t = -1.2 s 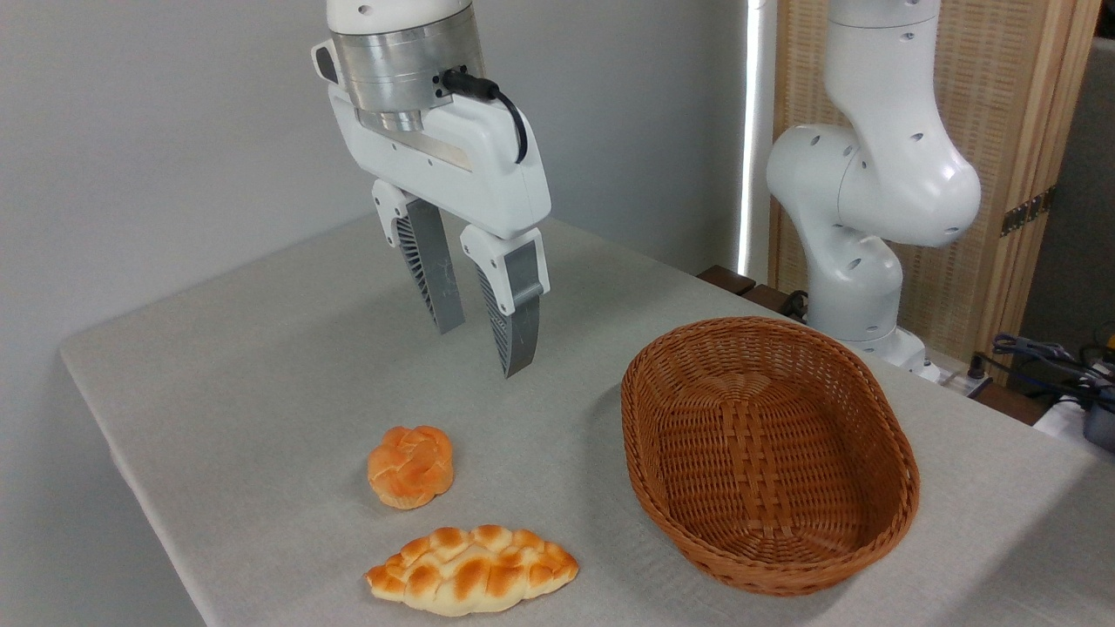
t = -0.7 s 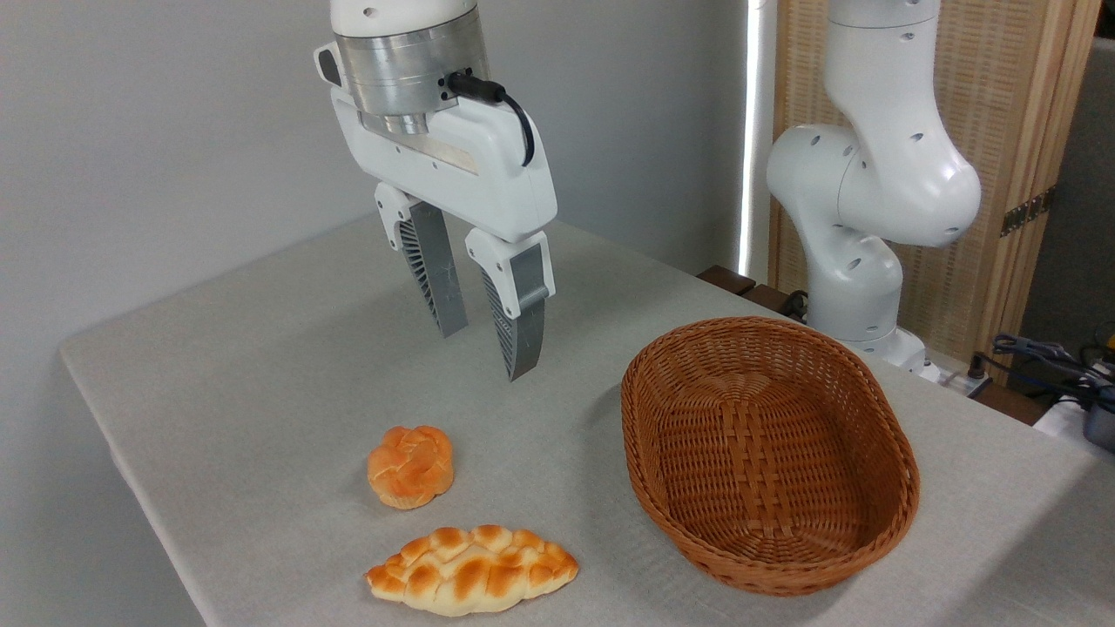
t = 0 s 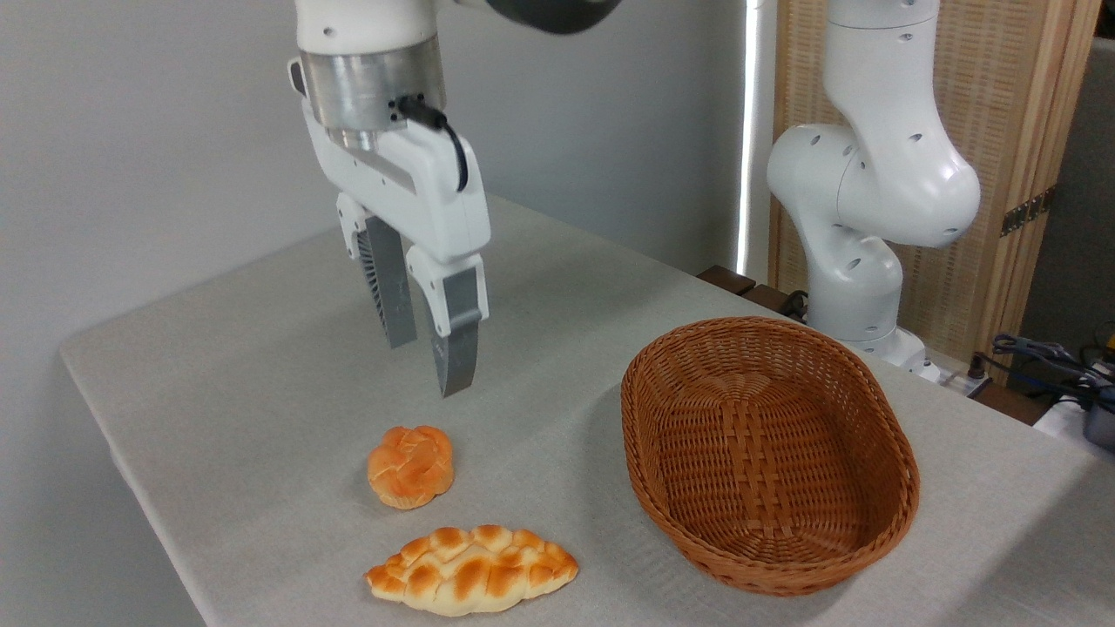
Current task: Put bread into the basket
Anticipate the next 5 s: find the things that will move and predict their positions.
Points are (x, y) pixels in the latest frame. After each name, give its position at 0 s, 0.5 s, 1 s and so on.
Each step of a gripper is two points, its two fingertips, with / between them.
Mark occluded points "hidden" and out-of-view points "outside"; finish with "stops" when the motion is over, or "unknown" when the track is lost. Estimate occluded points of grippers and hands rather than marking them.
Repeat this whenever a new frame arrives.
round orange bread roll: (411, 467) (411, 467) (411, 467) (411, 467) (407, 461) (403, 453) (404, 453) (424, 429) (564, 372) (668, 350) (696, 360)
white gripper with grey fingers: (402, 341)/(456, 390) (395, 364)/(438, 415) (393, 389)/(429, 441) (395, 417)/(426, 467) (394, 434)/(423, 483) (393, 443)/(419, 489) (399, 449)/(416, 479) (418, 422)/(437, 445) (557, 363)/(577, 384) (664, 341)/(680, 362) (694, 347)/(709, 374)

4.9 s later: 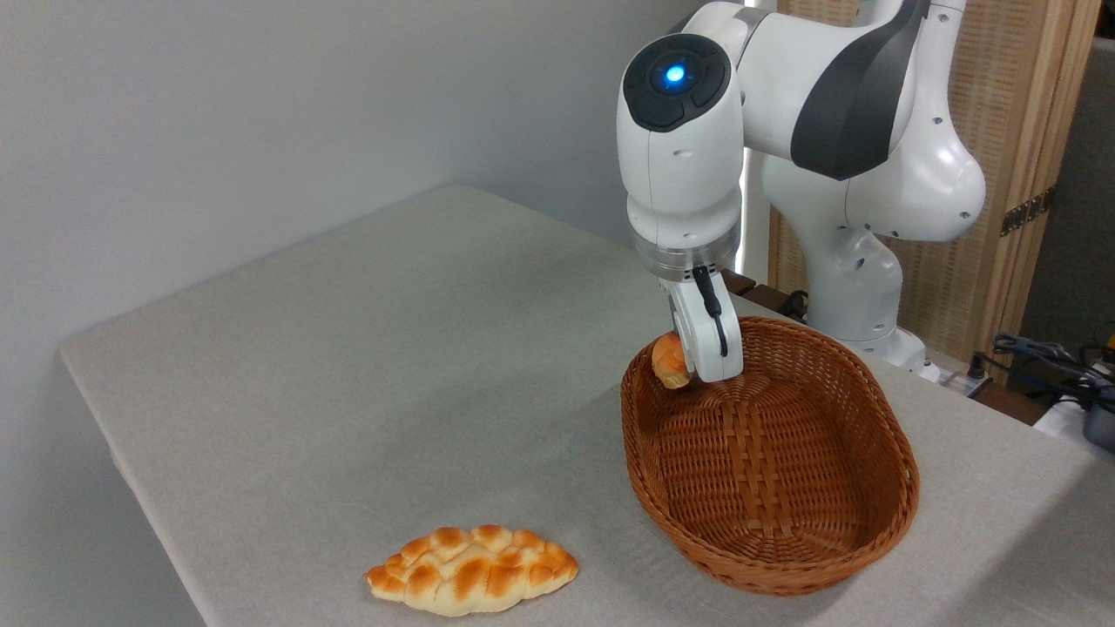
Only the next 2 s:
white gripper with grey fingers: (693, 348)/(706, 369) (695, 343)/(723, 392) (621, 298)/(665, 358) (547, 300)/(600, 355) (473, 313)/(534, 358)

